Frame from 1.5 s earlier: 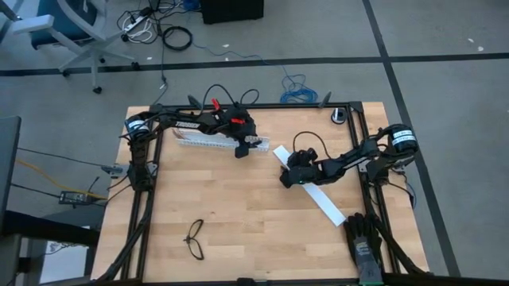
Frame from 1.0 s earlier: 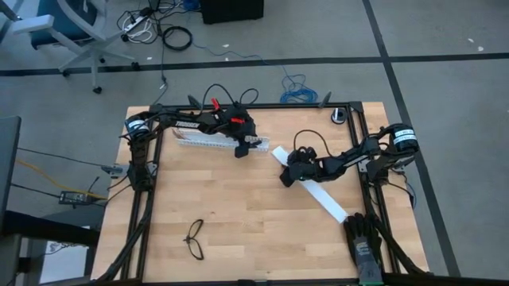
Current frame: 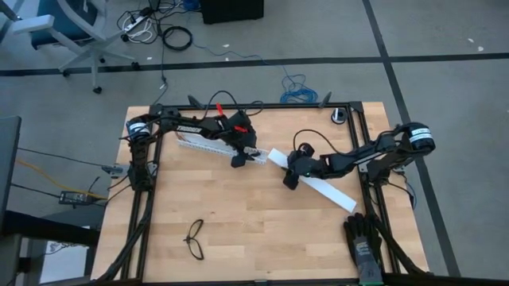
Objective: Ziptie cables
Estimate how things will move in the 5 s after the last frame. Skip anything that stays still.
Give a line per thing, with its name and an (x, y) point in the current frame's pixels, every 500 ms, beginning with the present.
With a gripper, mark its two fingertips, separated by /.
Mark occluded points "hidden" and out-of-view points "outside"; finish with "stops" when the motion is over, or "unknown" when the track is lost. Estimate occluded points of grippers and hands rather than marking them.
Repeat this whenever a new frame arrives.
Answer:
robot's left gripper: (256, 150)/(254, 161) (257, 154)/(254, 164) (257, 154)/(255, 165) (257, 154)/(255, 164) (257, 153)/(255, 164) (260, 153)/(258, 164) (261, 151)/(259, 162) (259, 152)/(258, 163) (259, 152)/(258, 165) (265, 151)/(262, 164) (265, 155)/(261, 168)

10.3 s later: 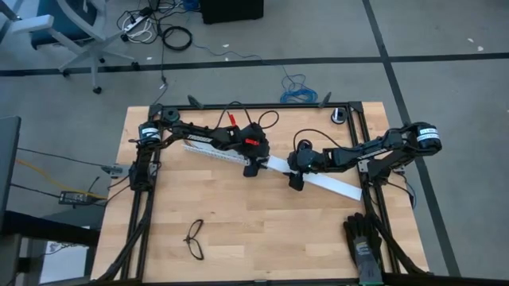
robot's right gripper: (283, 173)/(287, 159) (283, 171)/(286, 158) (283, 170)/(286, 157) (283, 170)/(287, 157) (281, 170)/(285, 157) (281, 165)/(282, 162) (280, 164)/(280, 164) (277, 169)/(277, 169) (272, 166)/(272, 166) (271, 169)/(271, 169) (272, 171)/(272, 171)

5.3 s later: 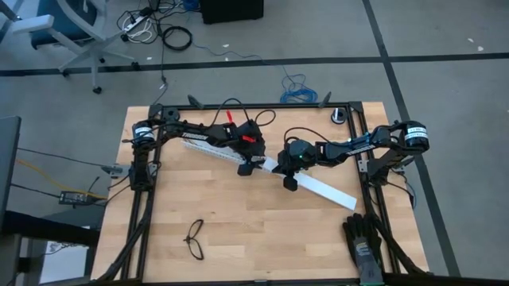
robot's left gripper: (264, 157)/(261, 168) (267, 153)/(263, 168) (262, 157)/(258, 171) (262, 158)/(258, 170) (261, 159)/(258, 168) (261, 159)/(258, 168) (261, 157)/(257, 170) (261, 154)/(257, 168) (255, 155)/(251, 168) stops
robot's right gripper: (272, 171)/(272, 171) (272, 171)/(272, 171) (273, 173)/(273, 173) (273, 173)/(273, 173) (269, 172)/(269, 172) (261, 169)/(261, 169) stops

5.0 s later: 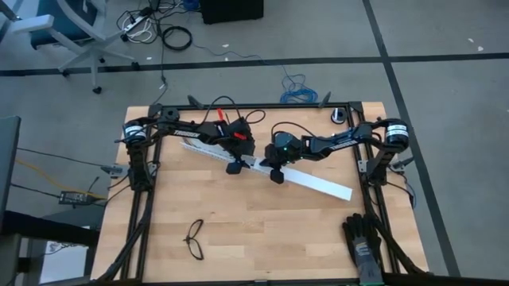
white plastic duct cover strip: (302, 178) (301, 179) (304, 172) (304, 171) (304, 170) (301, 167) (295, 163) stops
robot's left gripper: (254, 157)/(251, 167) (254, 157)/(251, 167) (254, 154)/(252, 165) (255, 152)/(252, 165) (253, 151)/(251, 164) (248, 154)/(247, 166) (250, 154)/(248, 164) (249, 152)/(247, 165) (243, 148)/(241, 163) stops
robot's right gripper: (262, 166)/(262, 166) (257, 162)/(257, 162) (258, 158)/(258, 158) (262, 161)/(262, 161) (264, 158)/(264, 158) (262, 161)/(262, 161) (255, 159)/(255, 159) (254, 156)/(254, 156) (255, 156)/(255, 156) stops

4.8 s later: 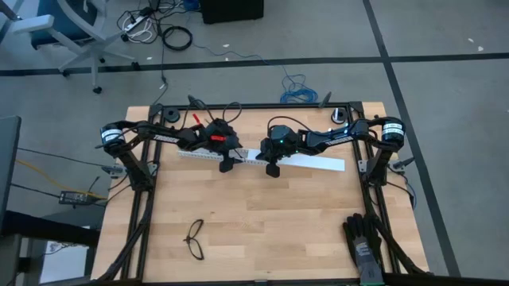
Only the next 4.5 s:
white plastic duct cover strip: (296, 160) (296, 159) (293, 156) (283, 154) (282, 150) (282, 149) (280, 155) (280, 152) stops
white slotted cable duct with wires: (224, 153) (224, 152) (223, 152) (215, 152) (214, 151) (213, 151) stops
robot's left gripper: (243, 147)/(243, 162) (240, 145)/(242, 159) (240, 145)/(241, 159) (240, 147)/(241, 158) (240, 141)/(241, 154) (231, 140)/(232, 152) (225, 147)/(227, 158) (228, 138)/(230, 150) (222, 146)/(223, 158) (218, 147)/(220, 159)
robot's right gripper: (256, 158)/(256, 158) (257, 159)/(257, 159) (258, 155)/(258, 155) (243, 155)/(243, 155) stops

